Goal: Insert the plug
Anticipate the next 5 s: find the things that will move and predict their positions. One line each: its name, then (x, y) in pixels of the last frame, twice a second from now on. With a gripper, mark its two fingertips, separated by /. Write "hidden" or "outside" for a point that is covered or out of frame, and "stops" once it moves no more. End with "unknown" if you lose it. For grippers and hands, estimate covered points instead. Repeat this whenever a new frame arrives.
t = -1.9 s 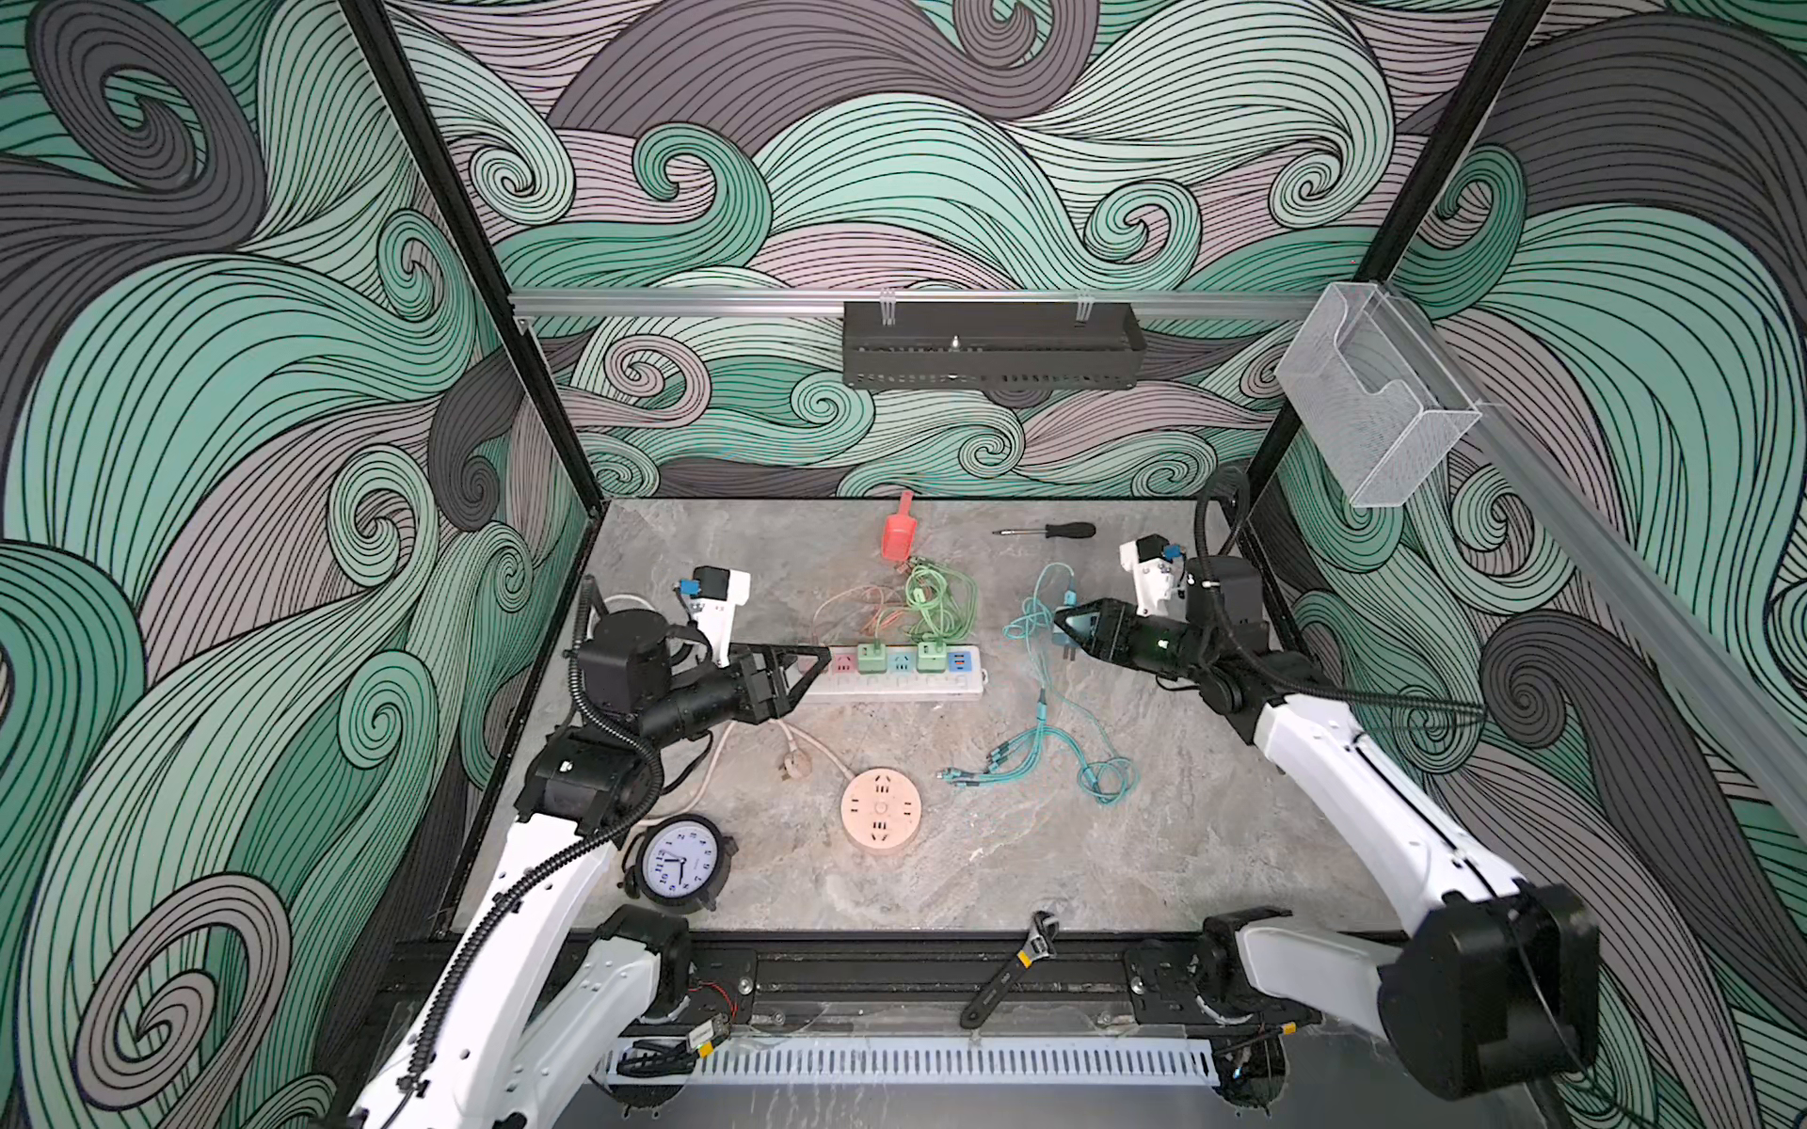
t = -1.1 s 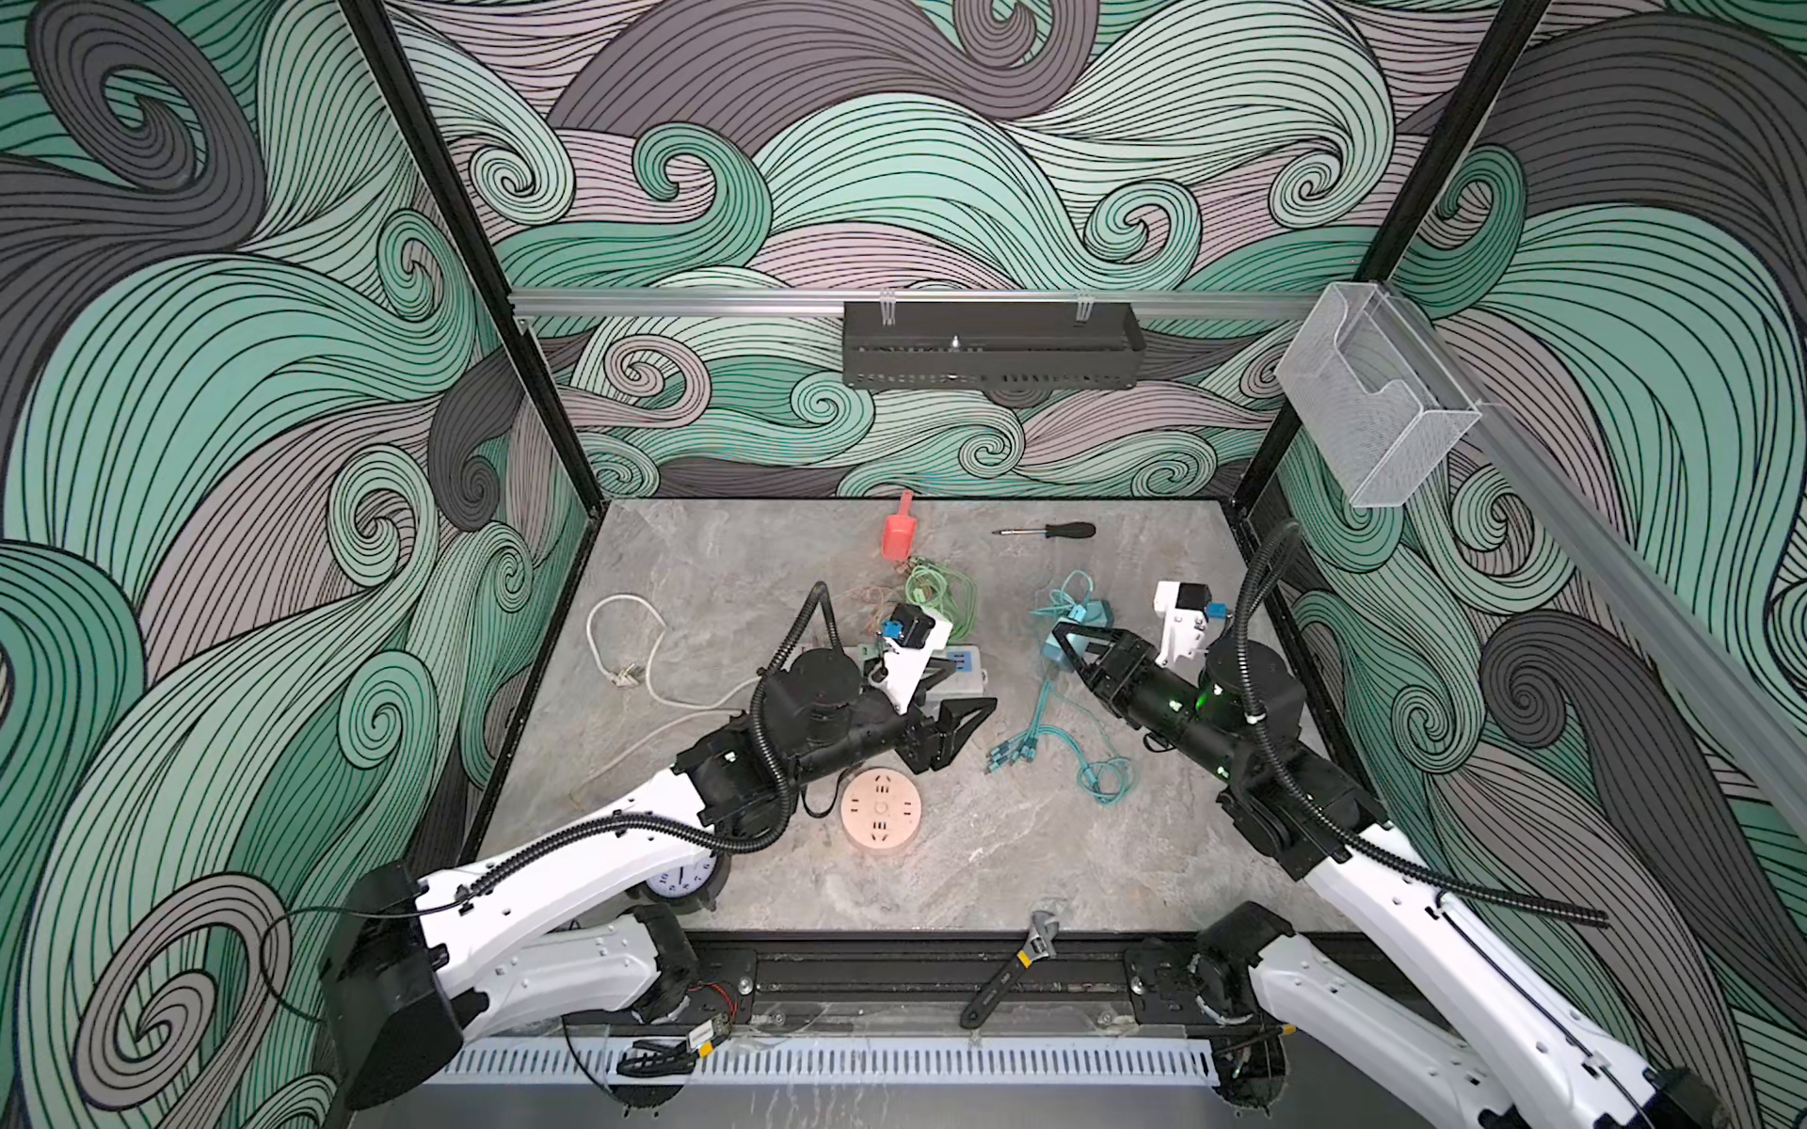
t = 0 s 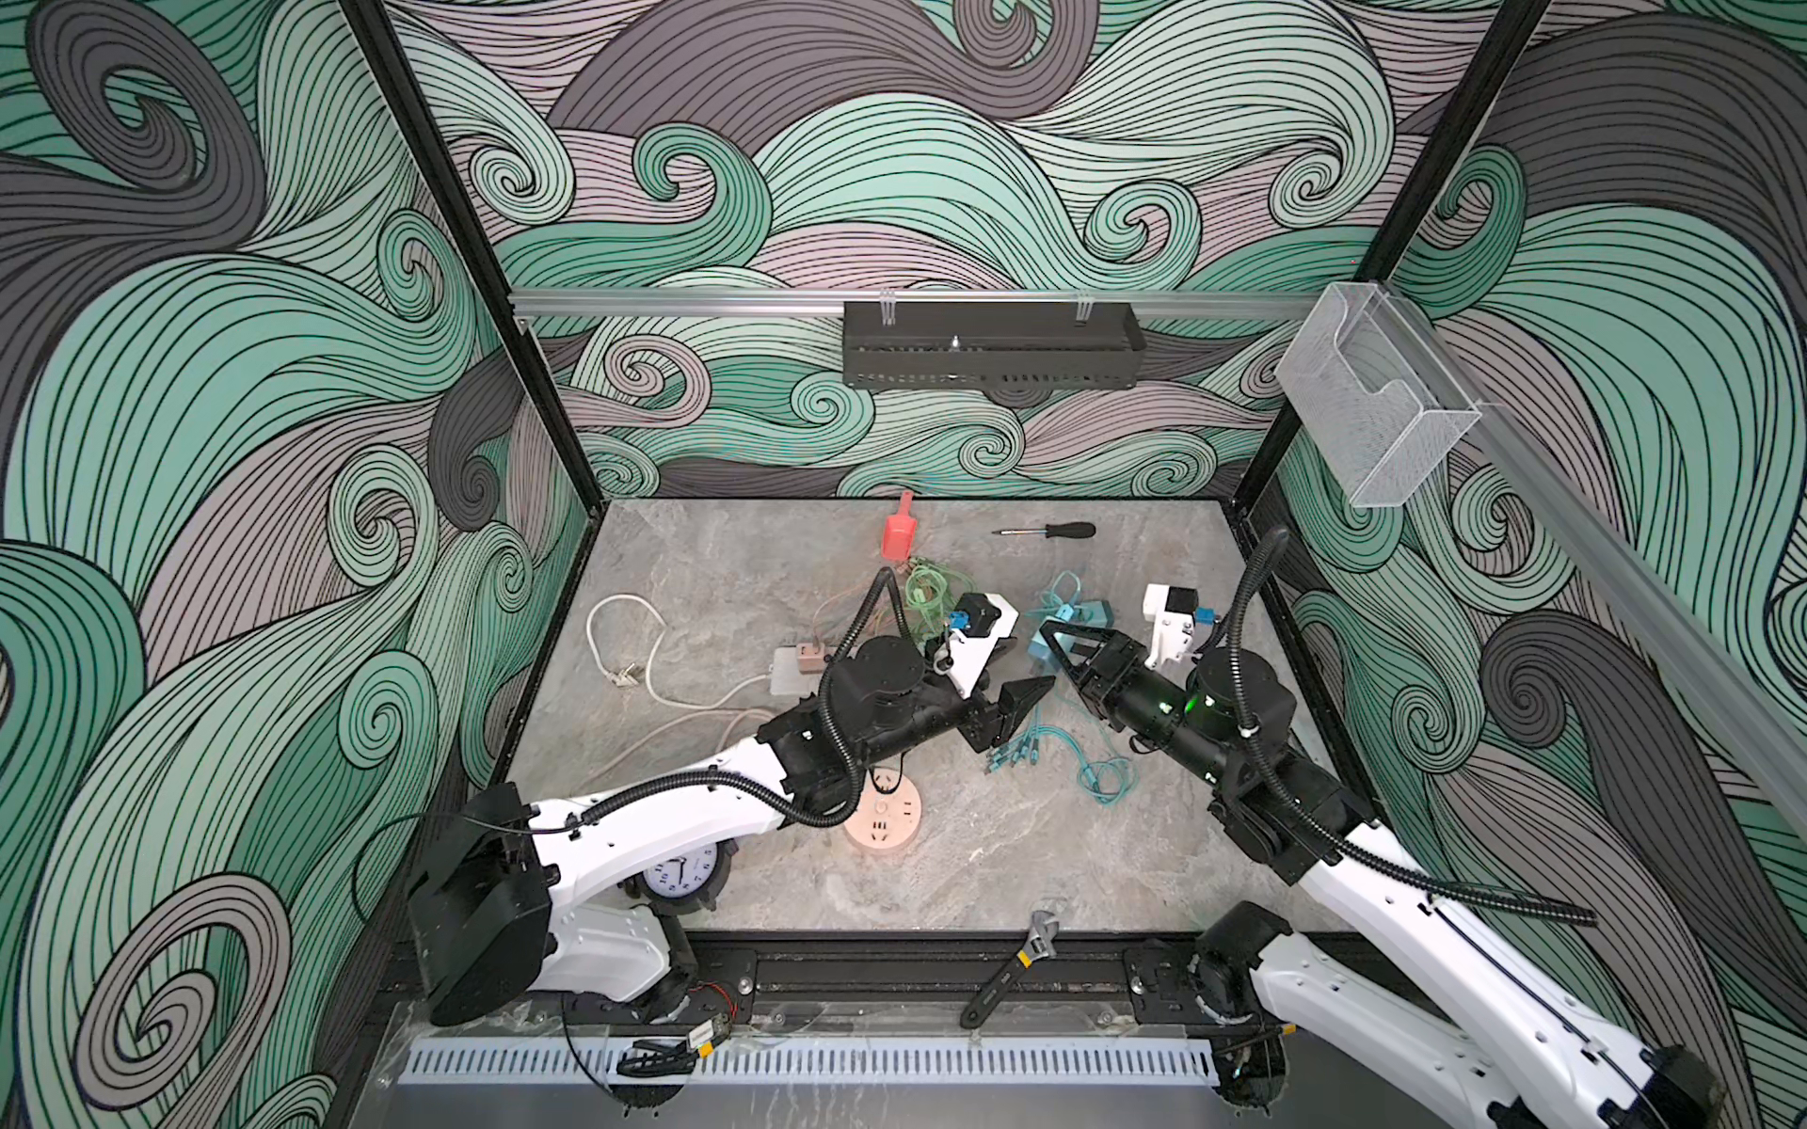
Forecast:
teal plug with multi-head cable: (1045, 644) (1044, 649) (1042, 649) (1039, 652) (997, 623) (1007, 622) (1027, 628) (1044, 638) (1048, 645) (1049, 652) (1038, 669)
robot's left gripper: (1016, 643)/(1053, 681) (1027, 641)/(1059, 670) (1033, 640)/(1058, 662) (1037, 646)/(1054, 659) (983, 627)/(1001, 637) (994, 634)/(1008, 645) (1018, 627)/(1027, 634) (1030, 639)/(1037, 646) (1035, 645)/(1041, 653) (1037, 650)/(1043, 657) (994, 648)/(1010, 666)
robot's right gripper: (1043, 628)/(1052, 643) (1044, 632)/(1052, 647) (1042, 635)/(1049, 650) (1044, 638)/(1052, 652) (1049, 636)/(1070, 647) (1071, 625)/(1082, 626) (1071, 645)/(1068, 631) (1066, 640)/(1062, 628) (1064, 642)/(1059, 633) (1055, 646)/(1052, 640) (1065, 659)/(1065, 650)

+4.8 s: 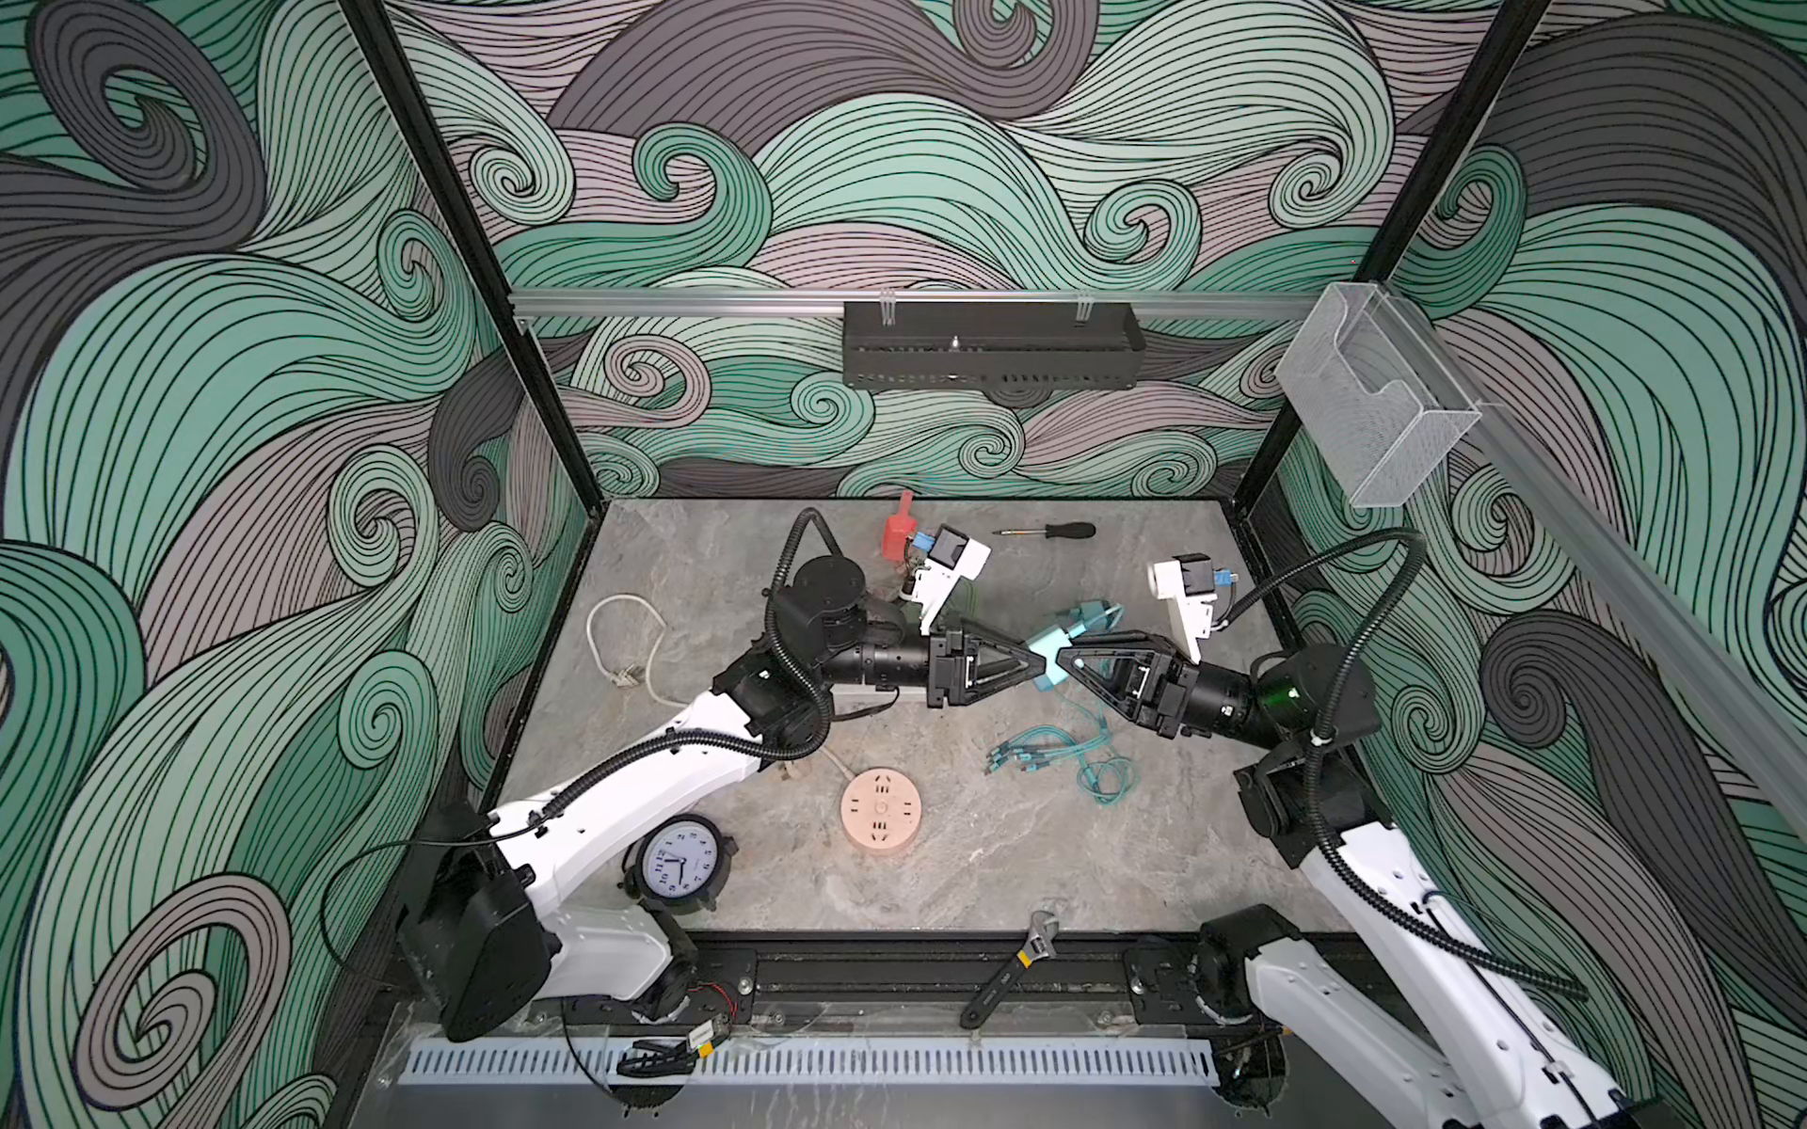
teal plug with multi-head cable: (1050, 658) (1024, 682) (997, 706) (936, 746) (912, 776) (901, 786) (887, 774) stops
robot's left gripper: (1035, 651)/(1042, 661) (920, 683)/(946, 702) (818, 783)/(855, 785) (806, 811)/(838, 808) (811, 815)/(838, 811) (810, 819)/(836, 815) (819, 814)/(847, 811) stops
robot's right gripper: (1058, 652)/(1055, 645) (1061, 667)/(1065, 658) (997, 708)/(1006, 696) (936, 752)/(942, 737) (912, 785)/(916, 768) (904, 796)/(907, 779) (885, 781)/(888, 764) stops

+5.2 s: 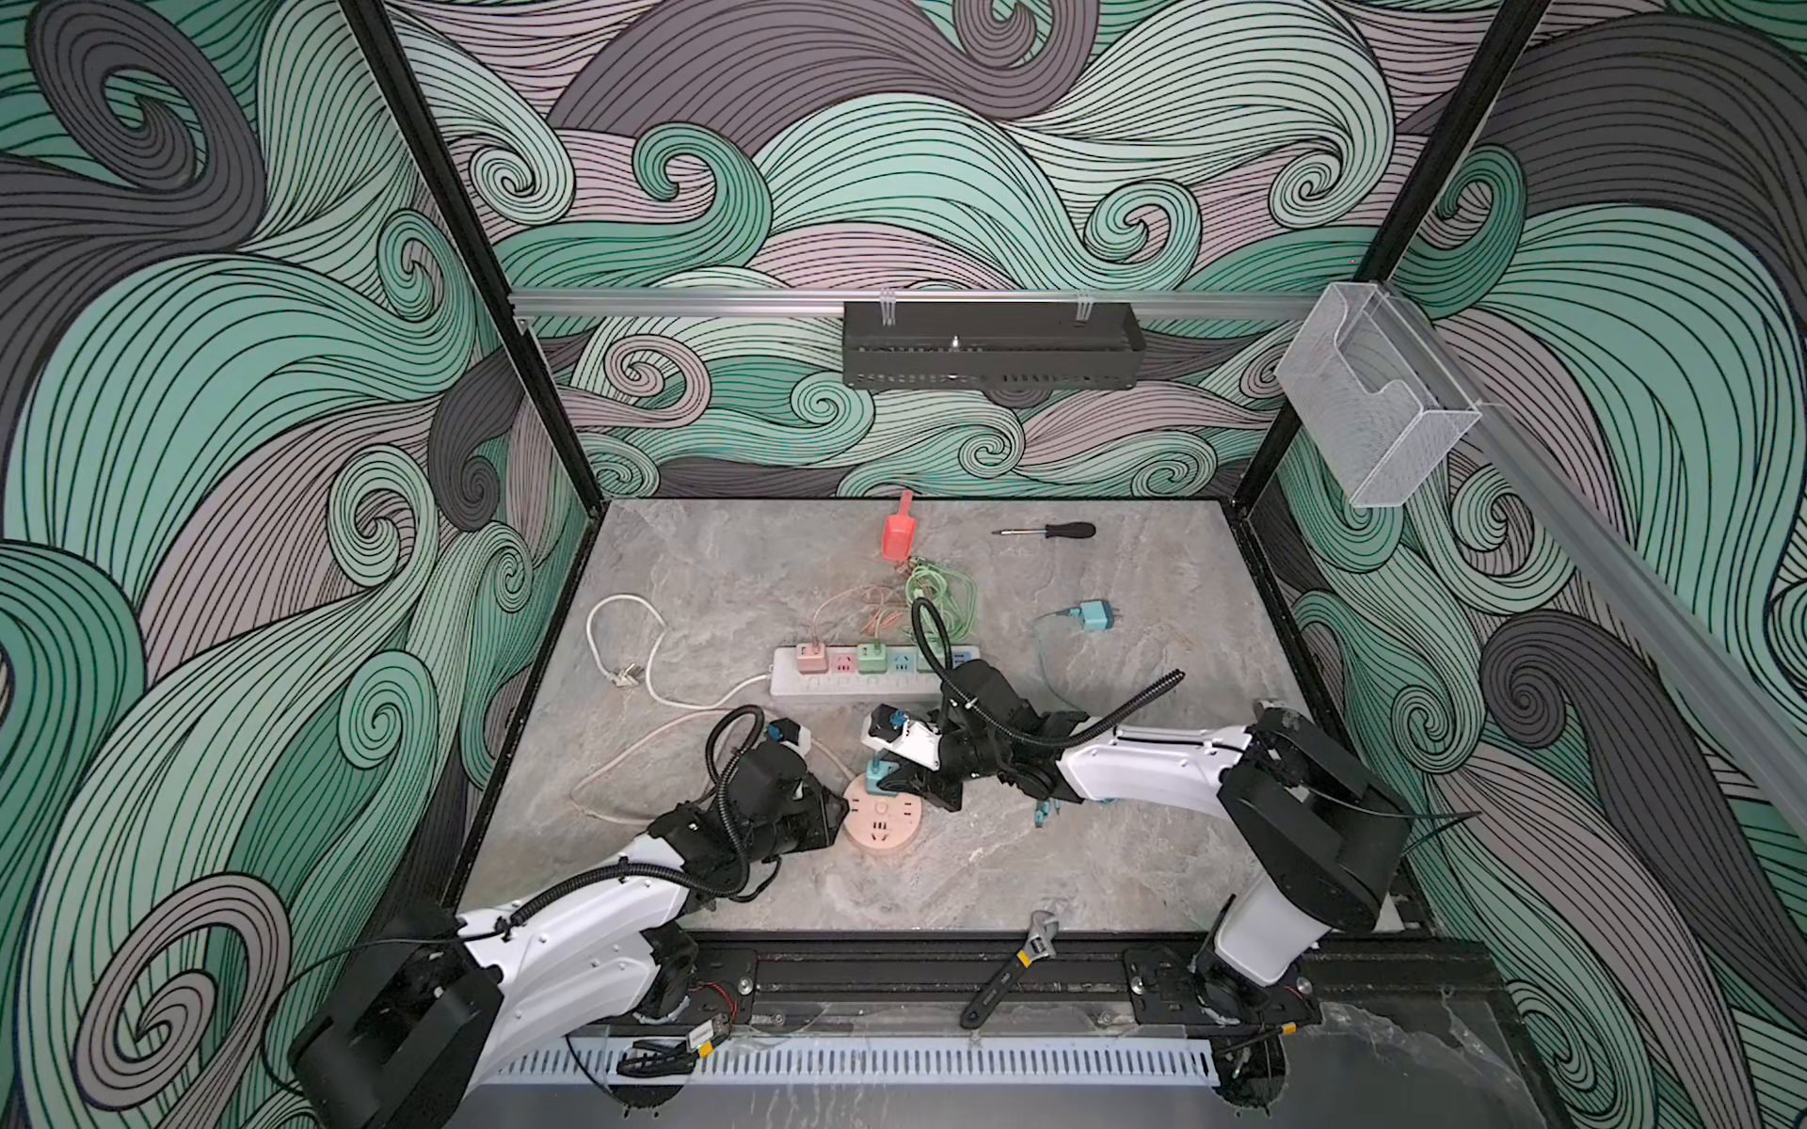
teal plug with multi-head cable: (881, 776) (867, 771) (853, 761) (839, 749) (846, 745) (872, 745) stops
round pink power socket: (881, 810) (867, 804) (853, 795) (839, 784) (845, 779) (867, 779) stops
robot's left gripper: (829, 811)/(846, 808) (827, 810)/(844, 807) (812, 802)/(829, 797) (798, 803)/(818, 798) (789, 802)/(813, 795) (791, 786)/(816, 778) (790, 774)/(823, 765) (790, 761)/(833, 754) stops
robot's right gripper: (882, 784)/(885, 766) (870, 784)/(872, 765) (856, 778)/(858, 759) (838, 758)/(843, 741) (849, 750)/(854, 733) (886, 775)/(894, 748) (923, 761)/(940, 723) (1021, 651)/(1067, 642) (1074, 610)/(1119, 622) stops

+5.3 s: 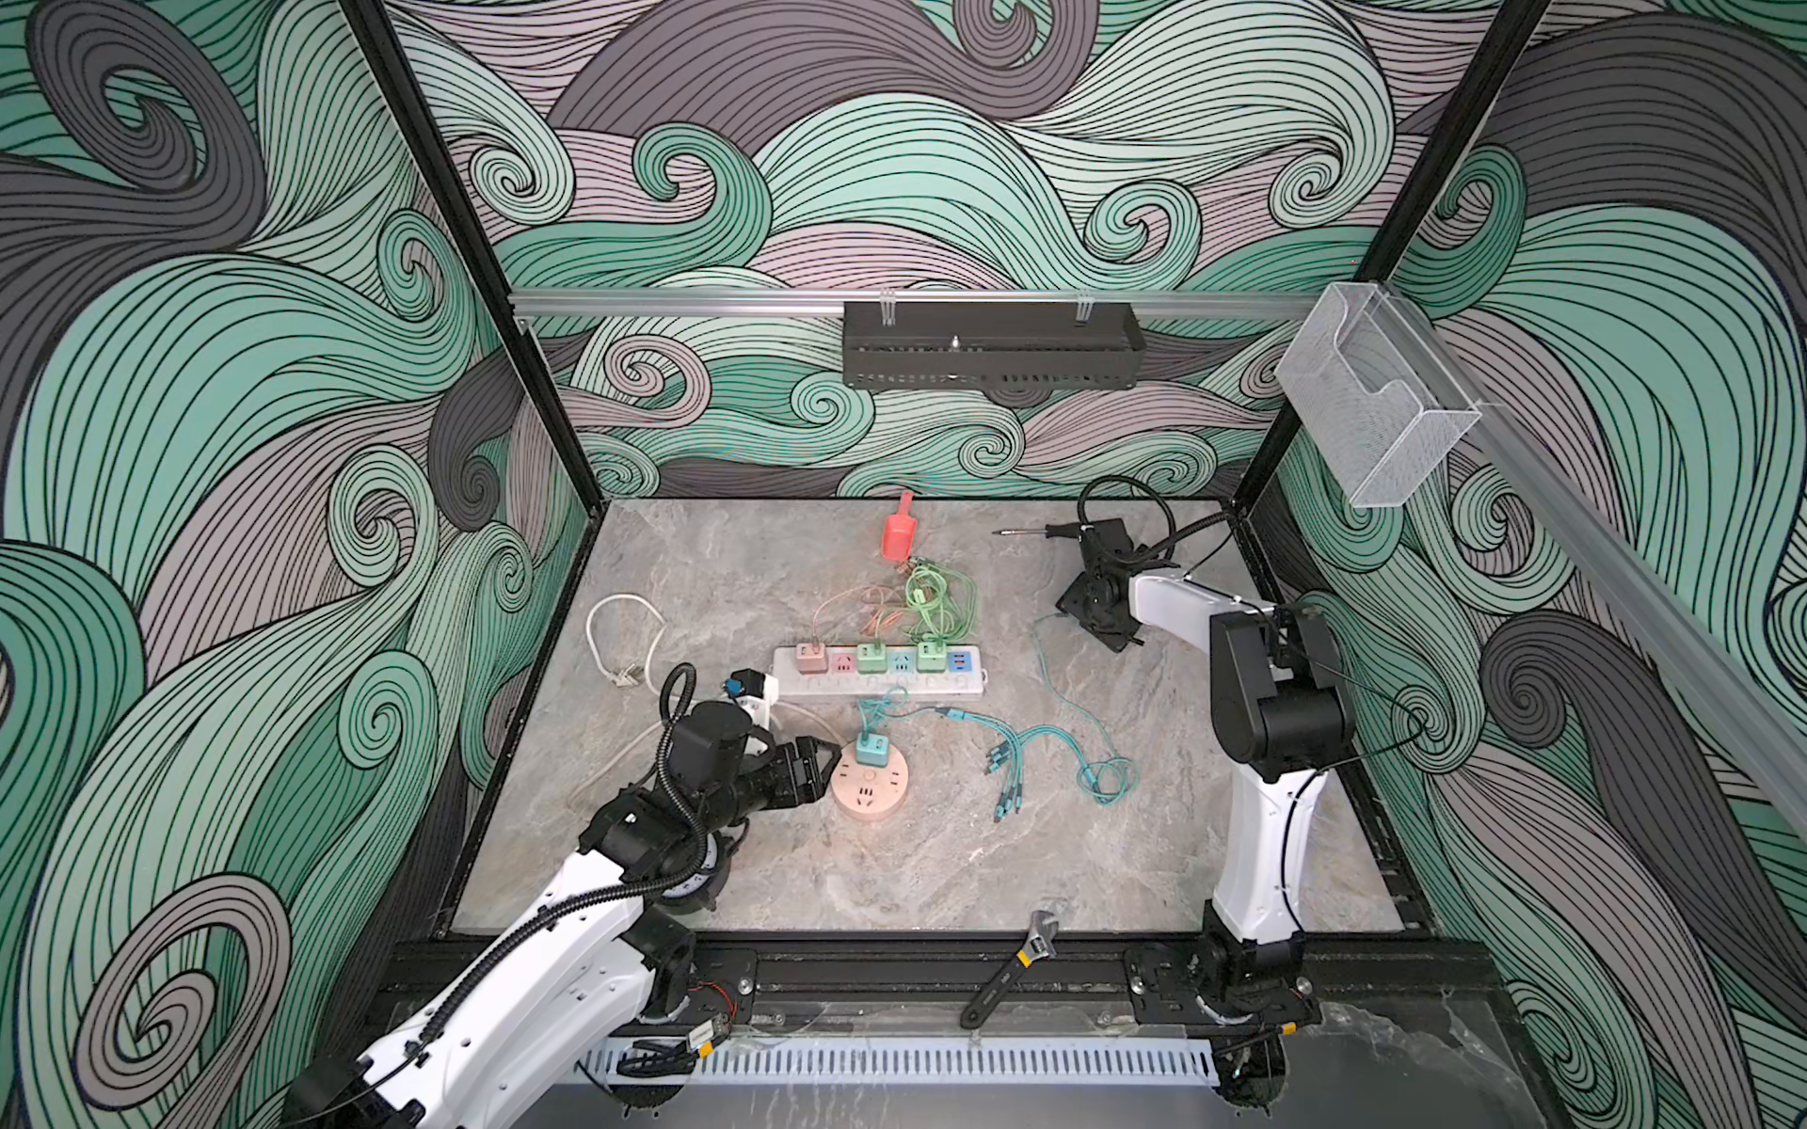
teal plug with thin cable: hidden hidden hidden hidden hidden (1005, 622) (978, 664) (968, 679) (959, 694) stops
robot's left gripper: (795, 758)/(839, 751) (795, 758)/(839, 751) (796, 760)/(840, 753) (794, 748)/(839, 742) (807, 725)/(851, 719) (825, 695)/(868, 688) (882, 686)/(911, 679) (909, 692)/(931, 686) (928, 698)/(945, 693) stops
robot's right gripper: (1076, 606)/(1110, 632) (1079, 608)/(1108, 627) (1079, 617)/(1103, 627) (1060, 597)/(1086, 600) (1029, 600)/(1054, 591) (992, 643)/(1012, 624) (963, 693)/(977, 665) (948, 721)/(960, 689) (937, 731)/(947, 698) (940, 731)/(950, 696) (948, 734)/(973, 674)

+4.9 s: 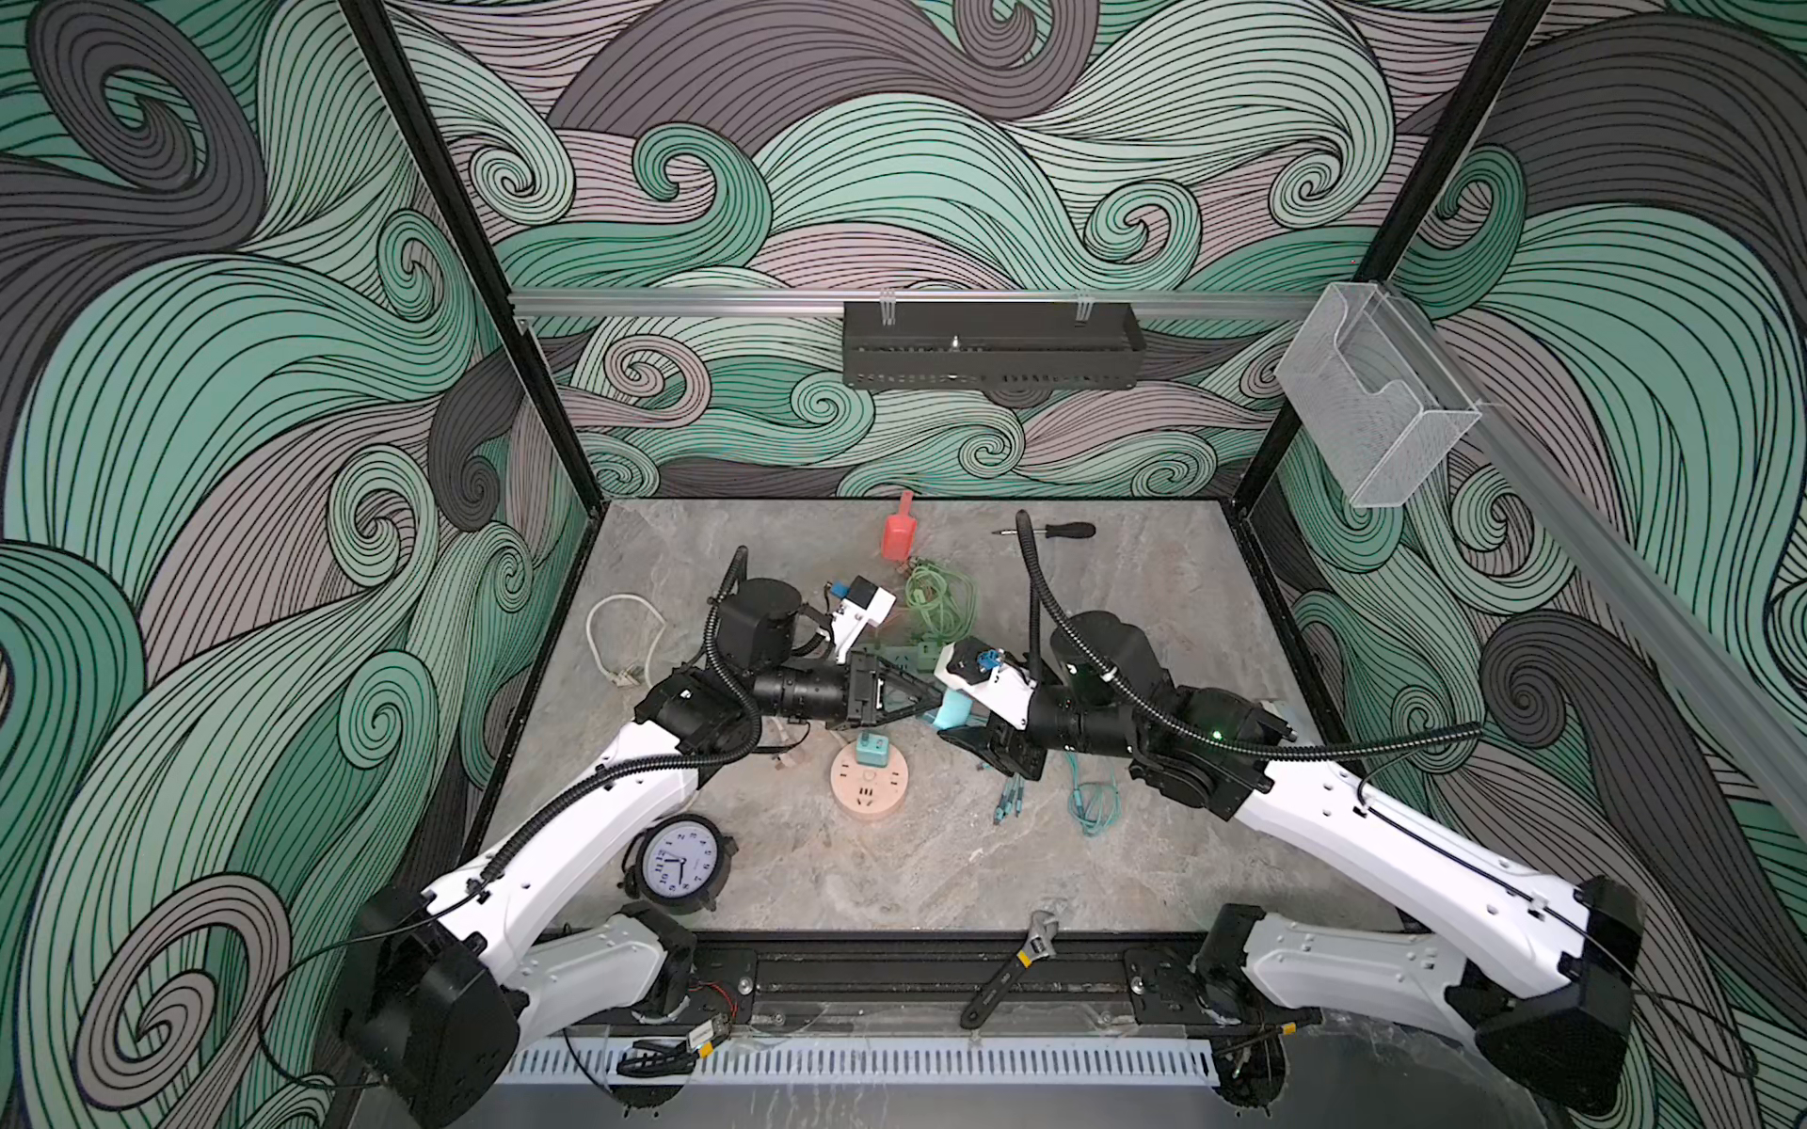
teal plug with thin cable: (954, 708) (948, 687) (944, 665) (942, 642) (942, 628) (947, 628) (950, 630) (951, 643) (939, 680) (911, 765) (890, 775)
robot's left gripper: (932, 704)/(940, 701) (926, 685)/(936, 684) (920, 652)/(929, 652) (914, 628)/(921, 630) (918, 623)/(924, 625) (923, 625)/(929, 628) (925, 624)/(931, 627) (906, 639)/(925, 643) (820, 690)/(853, 692) (797, 755)/(834, 747) (801, 779)/(829, 772)
robot's right gripper: (940, 734)/(957, 686) (985, 724)/(1022, 669) (970, 741)/(994, 711) (953, 677)/(961, 668) (945, 653)/(947, 648) (948, 638)/(947, 635) (946, 631)/(944, 629) (959, 639)/(961, 633) (945, 678)/(953, 669) (916, 771)/(924, 756) (885, 791)/(891, 773)

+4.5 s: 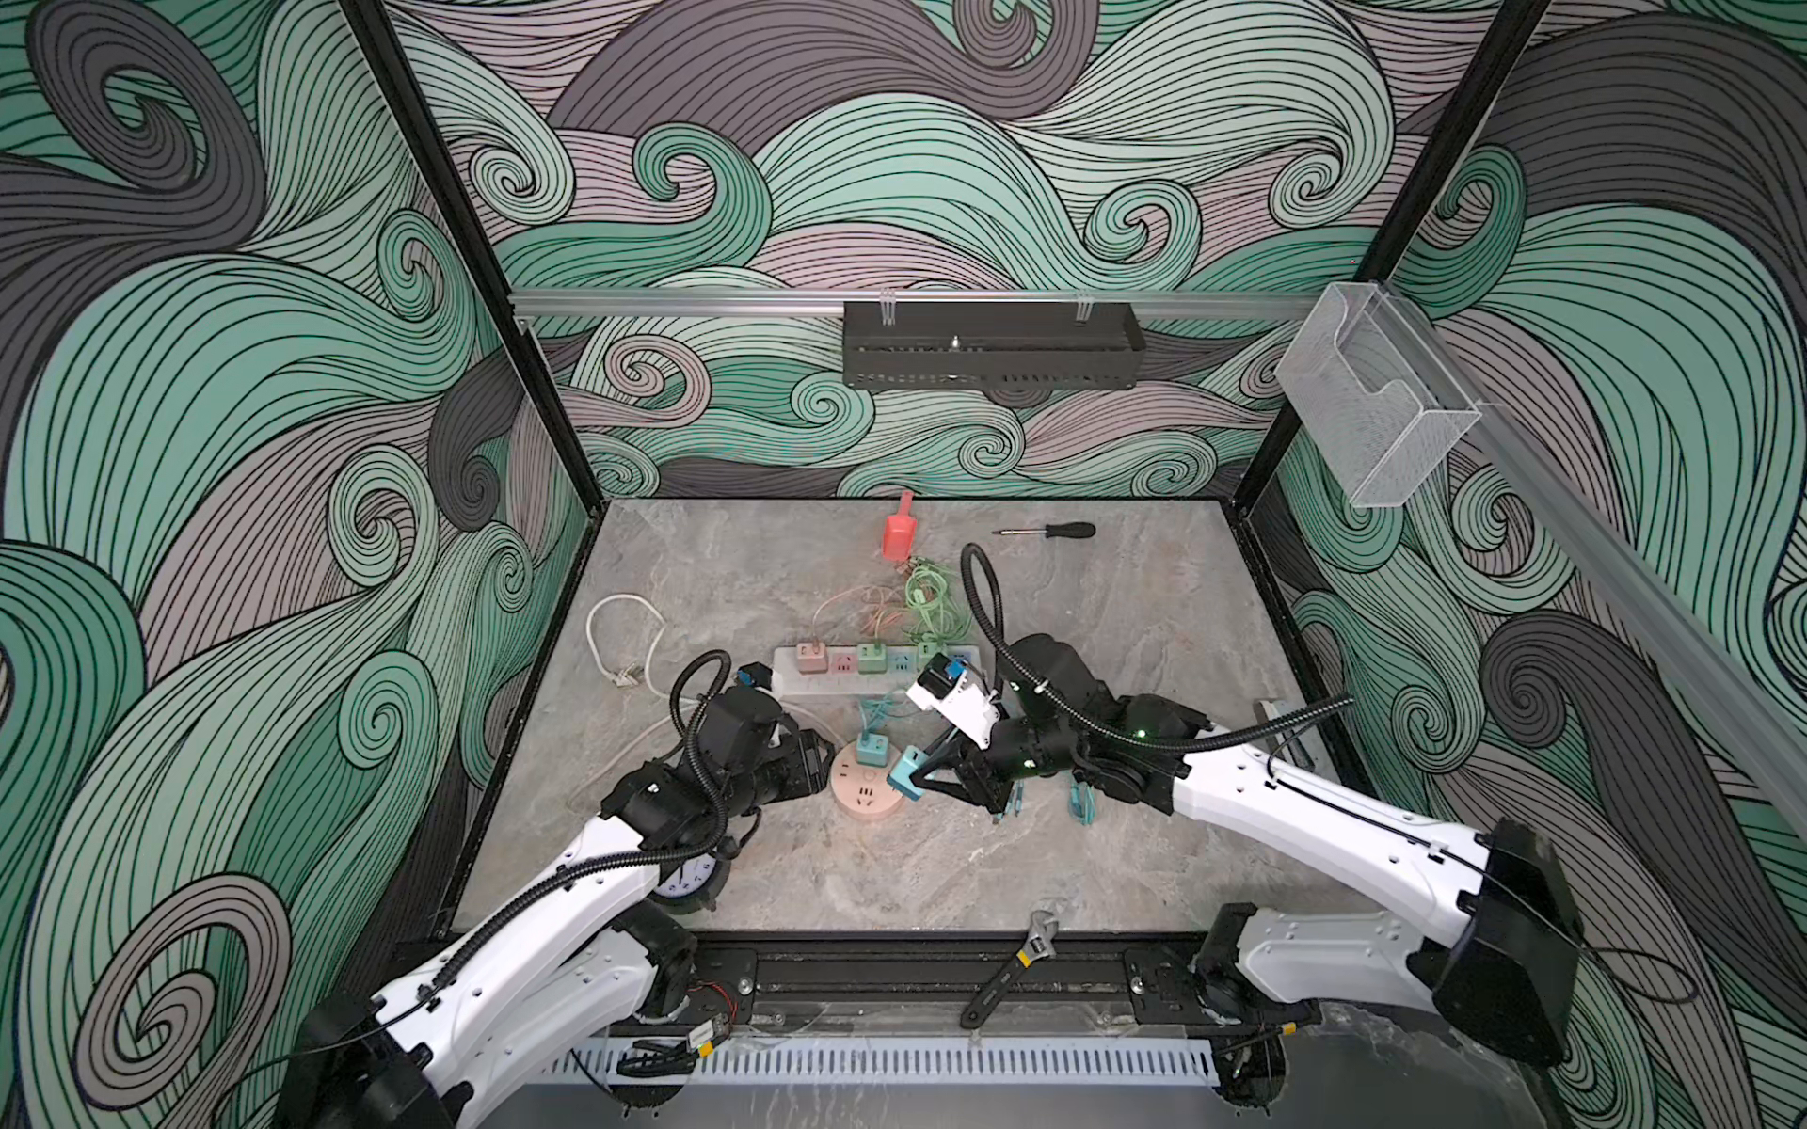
teal plug with thin cable: (909, 771) (889, 775) (872, 778) (872, 776) (870, 773) (868, 775) (865, 776) stops
robot's left gripper: (796, 758)/(833, 750) (802, 778)/(831, 771) (819, 789)/(839, 784) (832, 782)/(846, 777) (834, 780)/(846, 776) (832, 779)/(845, 775) (829, 779)/(842, 775) (827, 777)/(838, 773) (824, 772)/(836, 768) (805, 763)/(818, 758) (773, 752)/(802, 741)
robot's right gripper: (914, 777)/(922, 761) (884, 791)/(890, 774) (871, 789)/(876, 771) (873, 789)/(878, 770) (870, 787)/(875, 769) (870, 786)/(874, 768) (869, 788)/(873, 769) (868, 788)/(871, 769) stops

